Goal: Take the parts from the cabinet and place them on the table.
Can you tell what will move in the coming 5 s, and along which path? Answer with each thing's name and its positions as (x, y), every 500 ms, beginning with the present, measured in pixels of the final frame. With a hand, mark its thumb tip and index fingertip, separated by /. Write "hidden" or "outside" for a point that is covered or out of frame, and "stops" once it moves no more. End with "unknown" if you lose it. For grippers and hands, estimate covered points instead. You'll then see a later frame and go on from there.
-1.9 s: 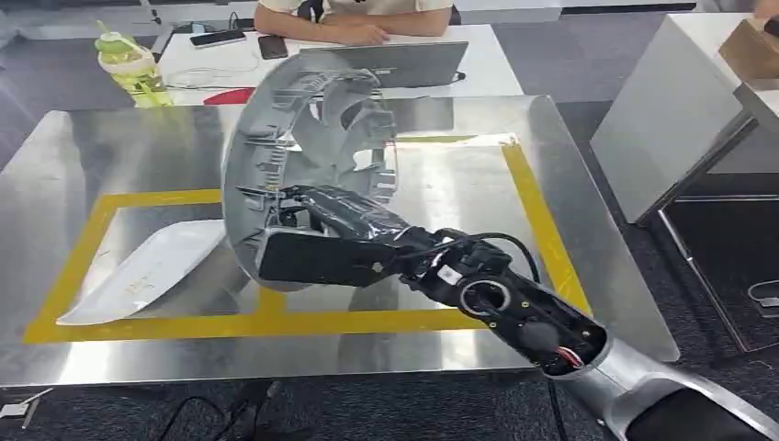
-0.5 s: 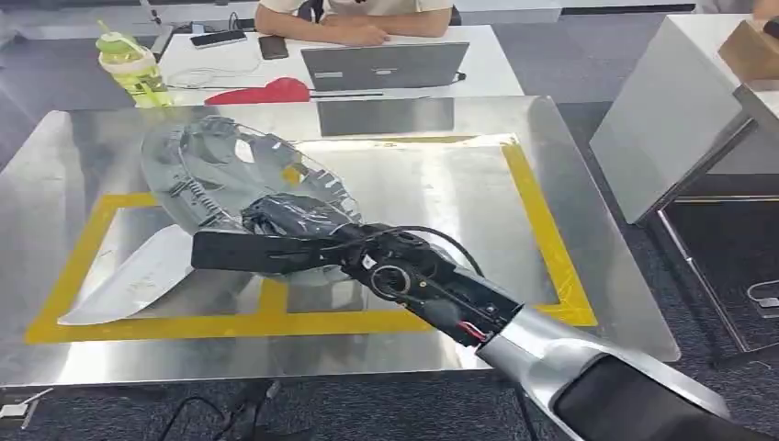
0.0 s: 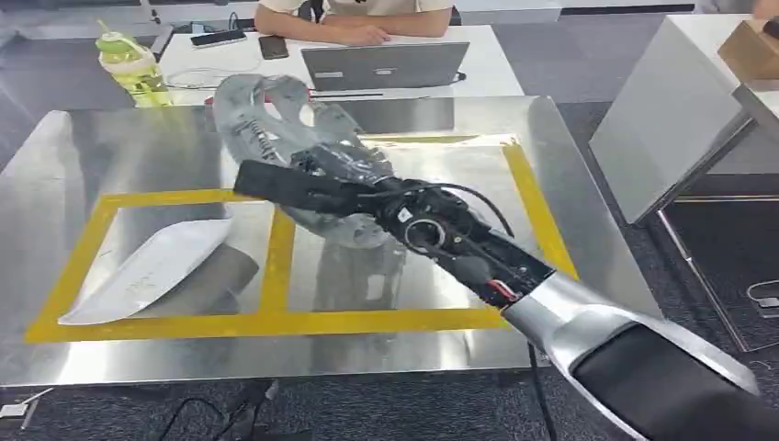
grey plastic hubcap: (304, 161) (397, 101) (422, 91) (448, 80) (425, 86) (403, 91) (388, 107) (395, 157) (407, 206) (410, 208) (401, 217)
right robot hand: (287, 178)/(293, 156) (363, 115)/(369, 94) (379, 122)/(386, 99) (394, 130)/(403, 104) (388, 132)/(401, 109) (382, 134)/(400, 114) (383, 146)/(401, 125) (412, 189)/(426, 160) (458, 230)/(471, 192) (476, 235)/(489, 191) (471, 243)/(483, 198)

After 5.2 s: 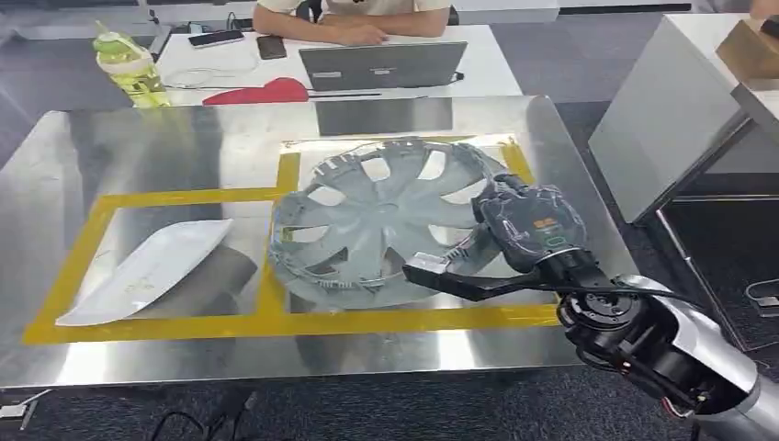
grey plastic hubcap: (392, 223) (389, 224) (382, 220) (379, 221) (372, 228) (349, 248) stops
right robot hand: (464, 247)/(475, 202) (455, 247)/(466, 202) (449, 244)/(461, 199) (446, 244)/(458, 200) (440, 244)/(453, 195) (419, 246)/(440, 171) (413, 239)/(440, 171) (415, 240)/(443, 175) (417, 241)/(445, 178) (425, 242)/(452, 182) (441, 241)/(460, 184)

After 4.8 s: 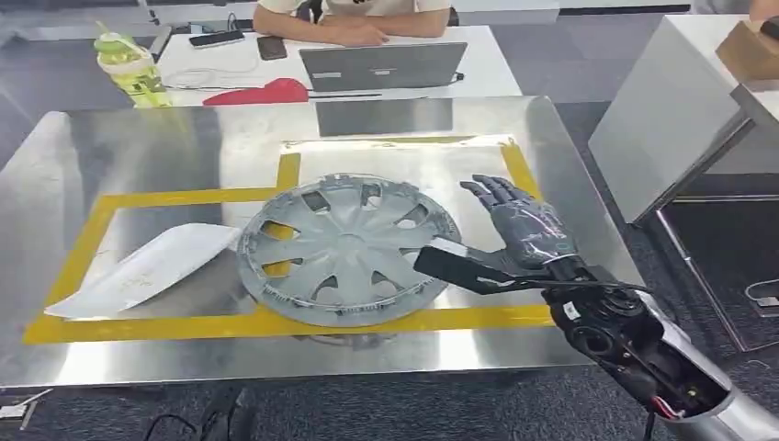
right robot hand: (433, 244)/(460, 184) (453, 236)/(459, 185) (494, 206)/(482, 168) (521, 194)/(486, 155) (548, 182)/(491, 141) (569, 172)/(494, 129) stops

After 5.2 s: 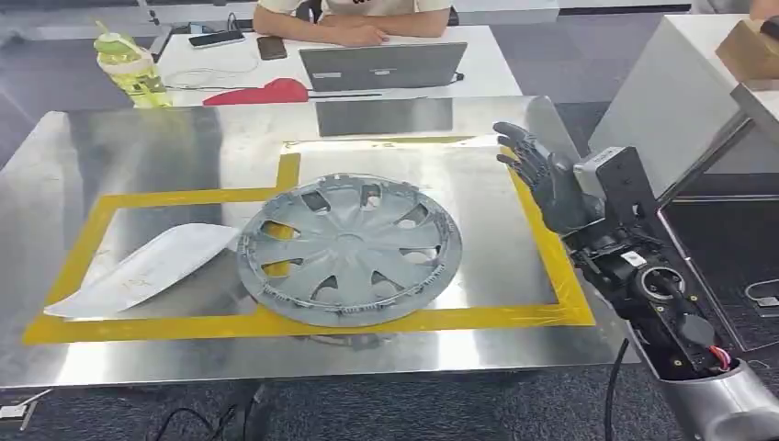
grey plastic hubcap: (349, 250) (349, 250) (354, 250) (331, 244) (331, 232) (343, 211) (354, 191) (360, 173) (370, 158) (377, 145) (364, 138)
white curved plastic cover: (145, 272) (145, 272) (150, 270) (128, 268) (133, 253) (156, 227) (178, 204) (192, 186) (208, 169) (221, 155) (213, 149)
right robot hand: (571, 168)/(493, 125) (571, 168)/(493, 125) (567, 169)/(489, 127) (557, 171)/(481, 129) (553, 168)/(480, 130) (559, 160)/(489, 128) stops

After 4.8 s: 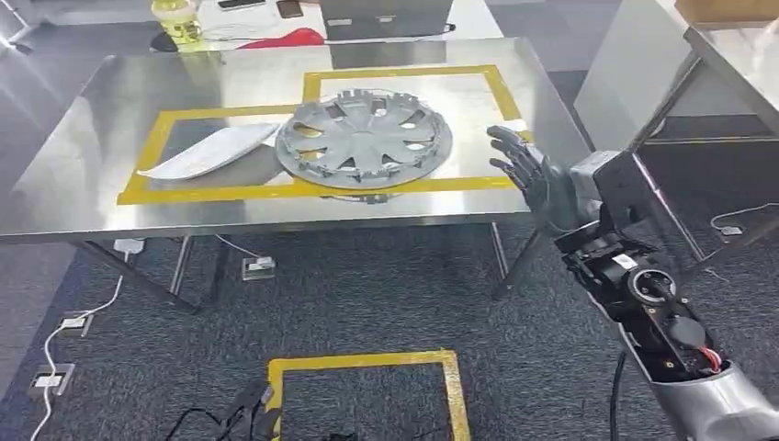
grey plastic hubcap: (363, 139) (365, 135) (366, 133) (367, 134) (367, 135) (340, 137) (295, 141) (231, 153) (173, 167) (97, 193) (34, 229)
white curved plastic cover: (212, 151) (215, 146) (218, 143) (218, 144) (219, 145) (188, 152) (135, 163) (68, 188) (13, 211) hidden hidden
right robot hand: (553, 160)/(488, 130) (568, 162)/(500, 133) (579, 163)/(510, 135) (579, 163)/(509, 136) (578, 163)/(508, 136) (576, 163)/(506, 137) (572, 161)/(503, 137) (572, 160)/(503, 137) (584, 162)/(515, 138) (605, 167)/(535, 142) (624, 171)/(553, 146)

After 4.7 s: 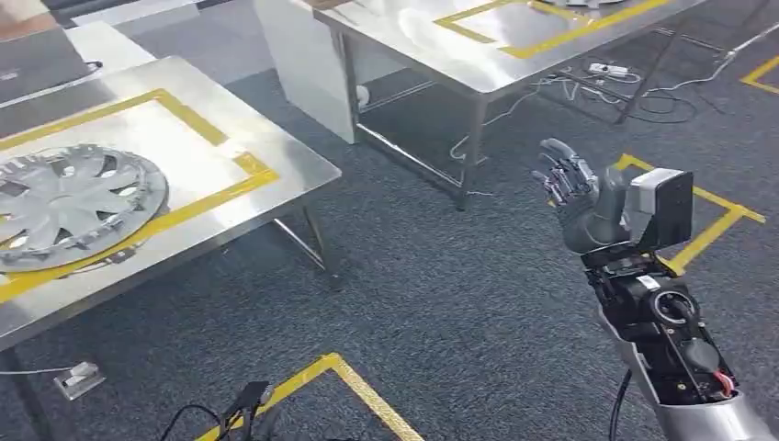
grey plastic hubcap: (55, 208) (21, 243) (0, 263) hidden hidden hidden hidden hidden hidden hidden hidden
right robot hand: (612, 168)/(542, 144) (632, 173)/(560, 148) (655, 183)/(582, 155) (683, 198)/(610, 168) (707, 211)/(634, 179) (712, 212)/(638, 180) (714, 210)/(638, 179) (708, 206)/(634, 175) (703, 202)/(629, 172) (699, 202)/(625, 172) (695, 205)/(622, 175)

